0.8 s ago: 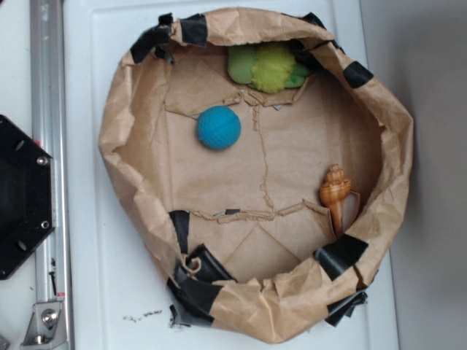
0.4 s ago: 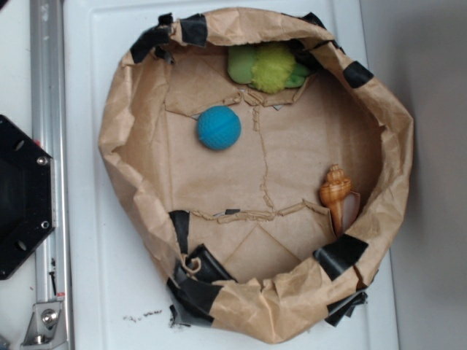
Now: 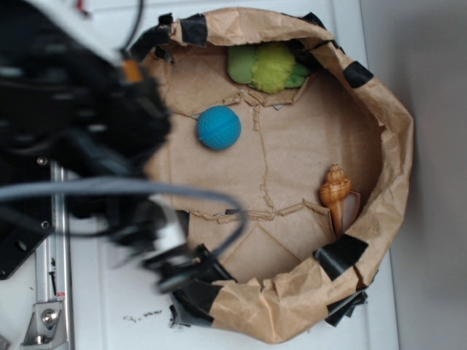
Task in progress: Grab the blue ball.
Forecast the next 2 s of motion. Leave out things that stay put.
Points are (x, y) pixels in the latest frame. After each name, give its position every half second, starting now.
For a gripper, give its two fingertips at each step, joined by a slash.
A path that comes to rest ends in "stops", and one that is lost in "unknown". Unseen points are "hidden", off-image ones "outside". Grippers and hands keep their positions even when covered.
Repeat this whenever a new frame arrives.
blue ball: (218, 128) (218, 128) (215, 135) (212, 143) (209, 149)
black robot gripper: (109, 166)/(155, 131) (184, 134)/(236, 107) (200, 129)/(251, 107) (203, 131)/(248, 113) (204, 133)/(247, 117)

